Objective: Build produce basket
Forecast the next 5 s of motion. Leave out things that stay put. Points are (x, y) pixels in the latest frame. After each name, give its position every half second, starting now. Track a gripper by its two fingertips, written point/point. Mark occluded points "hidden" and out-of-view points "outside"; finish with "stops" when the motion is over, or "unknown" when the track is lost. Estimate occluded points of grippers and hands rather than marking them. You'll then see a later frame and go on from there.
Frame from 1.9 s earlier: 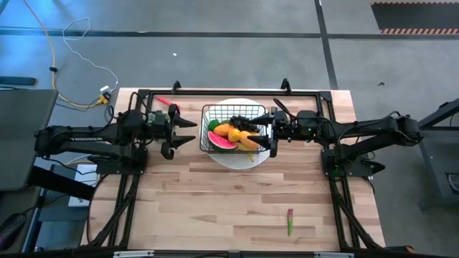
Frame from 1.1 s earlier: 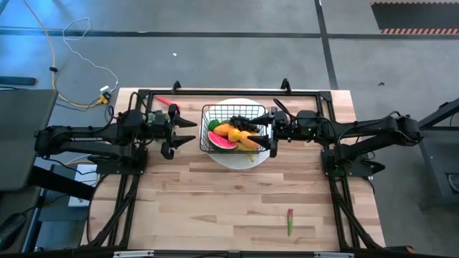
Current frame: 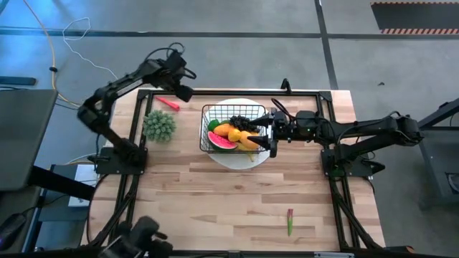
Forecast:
red chili pepper: (167, 102) (167, 102) (169, 104) (172, 106) (175, 107) (174, 107) (179, 100) (190, 94) (194, 109) (198, 123) (204, 129)
robot's left gripper: (175, 90)/(183, 94) (173, 101)/(178, 107) (172, 104)/(175, 111) (175, 102)/(177, 110) (176, 103)/(179, 110) (177, 104)/(179, 109) (180, 100)/(181, 104) (204, 67)/(206, 70) (202, 97)/(202, 101) (200, 120)/(200, 125) (201, 124)/(200, 129)

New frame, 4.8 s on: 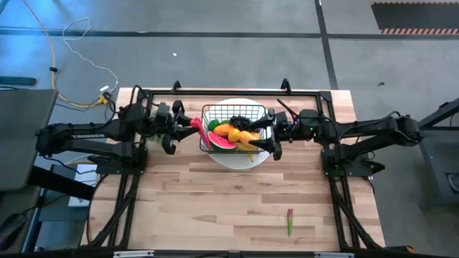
red chili pepper: (201, 131) (209, 126) (218, 121) (220, 132) (222, 141) (226, 142) (230, 143) stops
robot's left gripper: (201, 123)/(200, 129) (201, 124)/(200, 129) (220, 116)/(220, 121) (237, 124)/(237, 129) (234, 139)/(233, 144) (235, 142)/(234, 147) (237, 137)/(235, 147) (232, 110)/(232, 120) (202, 116)/(199, 127) (197, 124)/(195, 137) (197, 124)/(195, 136)

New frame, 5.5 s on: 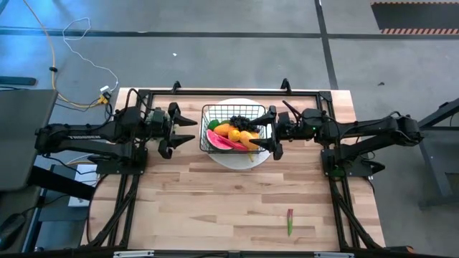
thin green and pink vegetable: (290, 221) (290, 221) (290, 221) (290, 221) (290, 221) (290, 221) (290, 218) (266, 195) (245, 168) (241, 145) (244, 136)
robot's right gripper: (249, 139)/(247, 124) (257, 164)/(259, 156) (282, 214)/(295, 212) (285, 213)/(299, 211) (286, 215)/(296, 214) (289, 213)/(294, 213) (289, 212)/(289, 212) (264, 192)/(264, 192) (235, 154)/(235, 154) (237, 142)/(237, 142) (245, 130)/(245, 130)

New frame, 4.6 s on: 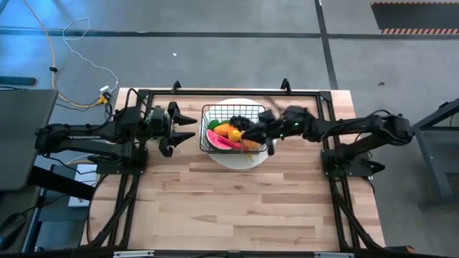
thin green and pink vegetable: (242, 141) (245, 135) (245, 135) (247, 125) (247, 127) stops
robot's left gripper: (197, 122)/(195, 133) (197, 120)/(196, 132) (197, 121)/(196, 132) (197, 121)/(196, 132) (197, 121)/(196, 132) (197, 120)/(196, 132) (197, 121)/(196, 132) (197, 122)/(196, 133) (197, 125)/(195, 137) (195, 135)/(195, 135) (183, 141)/(183, 141)
robot's right gripper: (240, 138)/(240, 138) (245, 130)/(245, 130) (245, 131)/(245, 131) (245, 115)/(245, 115) (243, 124)/(244, 124) (241, 129)/(242, 124) (254, 136)/(255, 130) (254, 134)/(254, 127) stops

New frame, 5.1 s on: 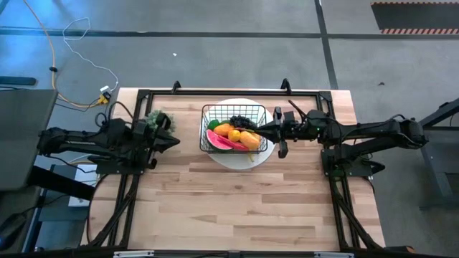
robot's left gripper: (180, 142)/(180, 142) (170, 144)/(170, 144) (173, 146)/(173, 146) (178, 146)/(178, 146) stops
robot's right gripper: (254, 131)/(254, 130) (254, 129)/(254, 129) (258, 133)/(258, 133) (280, 140)/(280, 140) (289, 141)/(289, 141) (286, 148)/(286, 148) stops

